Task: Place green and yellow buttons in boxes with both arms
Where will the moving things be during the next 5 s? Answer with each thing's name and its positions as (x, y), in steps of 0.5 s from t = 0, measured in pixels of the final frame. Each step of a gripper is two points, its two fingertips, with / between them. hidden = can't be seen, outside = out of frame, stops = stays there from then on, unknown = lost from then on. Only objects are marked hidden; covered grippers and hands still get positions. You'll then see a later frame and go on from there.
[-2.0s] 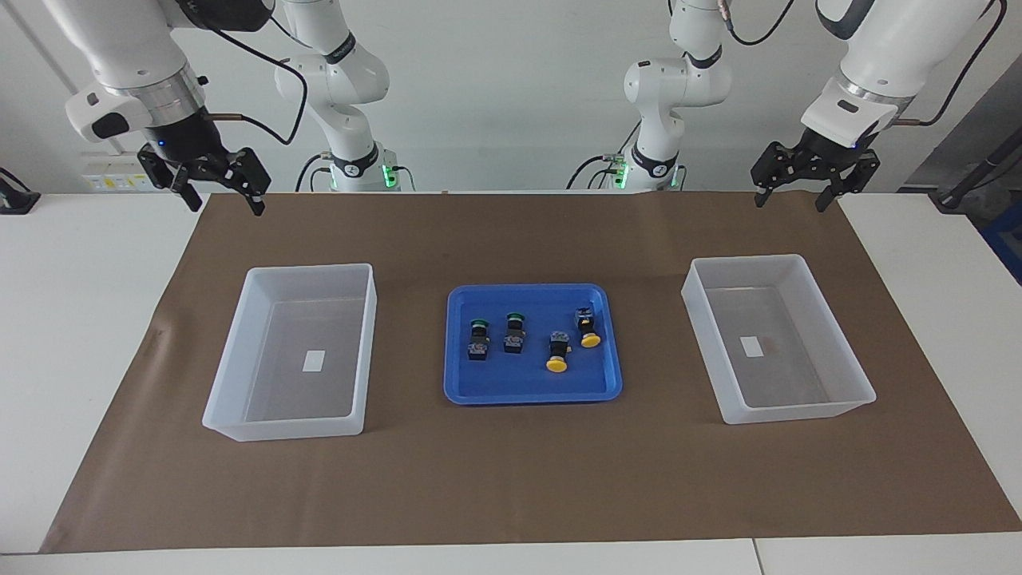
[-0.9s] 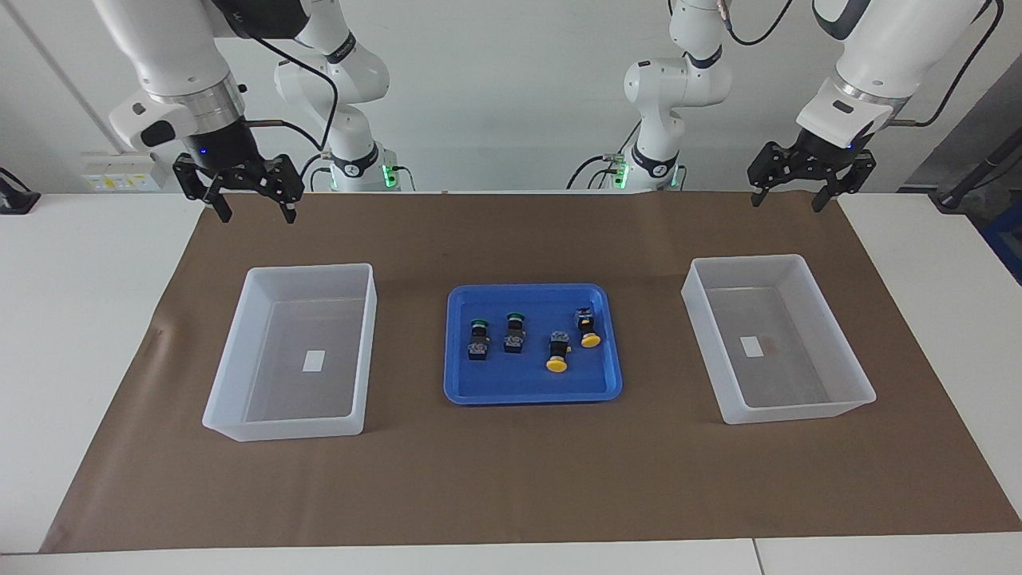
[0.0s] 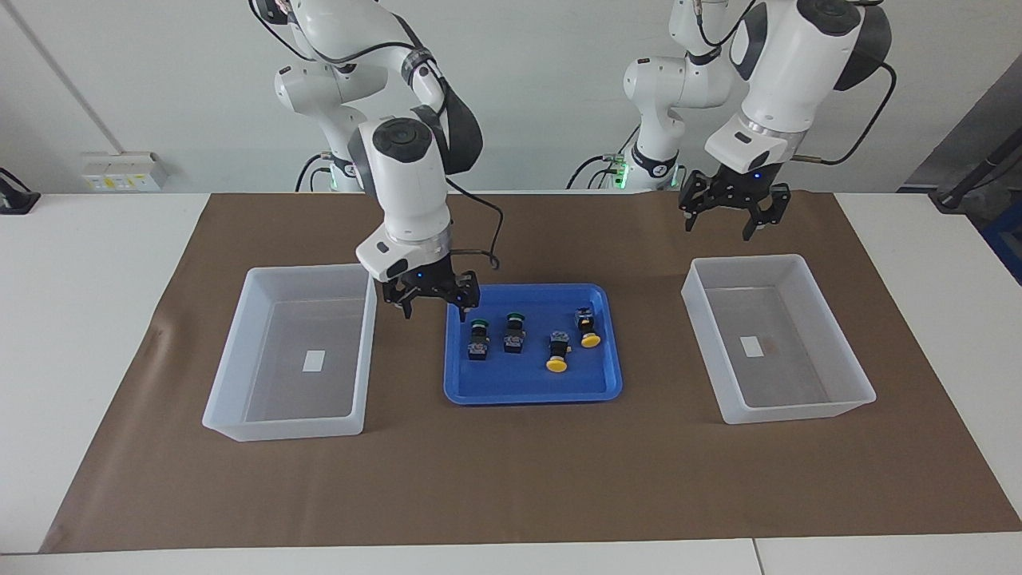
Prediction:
green button: (477, 339) (477, 339) (477, 339) (477, 339) (428, 328) (337, 338) (293, 363) (290, 380) stops
yellow button: (588, 327) (588, 327) (588, 327) (588, 327) (584, 330) (623, 325) (710, 331) (779, 339) (785, 354) (782, 369) (782, 374)
robot's left gripper: (691, 228)/(744, 236) (607, 261)/(654, 267) (571, 296)/(613, 301) (561, 318)/(601, 322) (570, 324)/(586, 325) (591, 312)/(606, 312) (692, 325)/(708, 324) (767, 330)/(784, 330) (770, 347)/(786, 347) (768, 362)/(784, 362) (781, 354)/(826, 353)
robot's right gripper: (409, 315)/(459, 318) (443, 328)/(489, 329) (459, 342)/(493, 342) (467, 346)/(487, 345) (431, 334)/(453, 335) (310, 335)/(335, 334) (283, 370)/(306, 368) (274, 385)/(305, 383) (284, 352)/(336, 347) (411, 326)/(459, 326) (459, 325)/(505, 327)

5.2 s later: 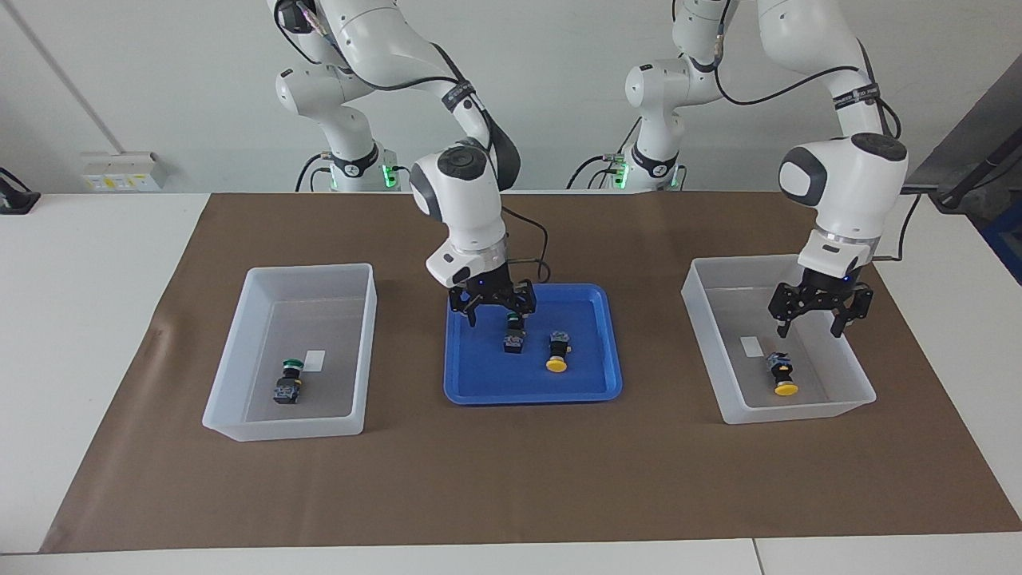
green button: (514, 332) (514, 332) (485, 333) (426, 337) (332, 344) (322, 348) stops
yellow button: (557, 351) (557, 351) (557, 351) (557, 351) (557, 351) (557, 351) (557, 351) (596, 339) (689, 331) (770, 328) (781, 334)
robot's left gripper: (786, 333)/(836, 333) (772, 308)/(825, 307) (733, 296)/(787, 299) (664, 310)/(716, 316) (586, 316)/(634, 324) (546, 337)/(589, 344) (539, 347)/(575, 352) (553, 347)/(573, 348) (686, 321)/(705, 318) (762, 323)/(783, 320) (772, 331)/(792, 328)
robot's right gripper: (476, 325)/(521, 326) (491, 336)/(529, 335) (501, 338)/(520, 337) (412, 331)/(435, 332) (316, 346)/(340, 344) (312, 351)/(334, 349) (292, 344)/(337, 341) (256, 288)/(312, 288) (208, 224)/(267, 229) (181, 206)/(238, 213) (199, 207)/(257, 214)

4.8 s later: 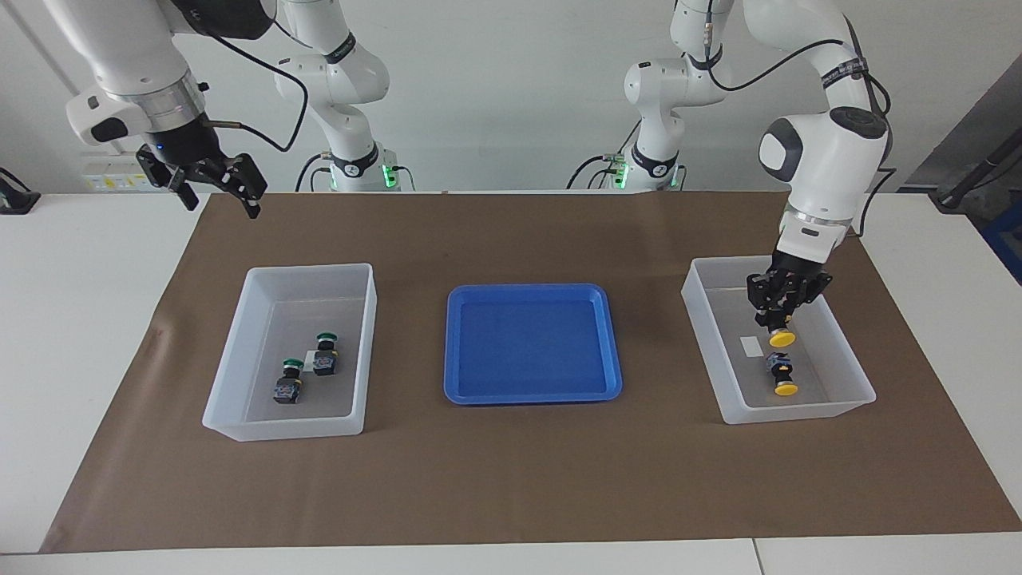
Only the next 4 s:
yellow button: (779, 326) (780, 344) (762, 362) (749, 367) stops
robot's left gripper: (763, 323)/(783, 321) (765, 341)/(785, 339) (749, 362)/(767, 359) (736, 364)/(771, 358) (736, 332)/(782, 329) (726, 261)/(778, 262) (756, 226)/(815, 227) (748, 218)/(804, 219) (749, 217)/(806, 217)

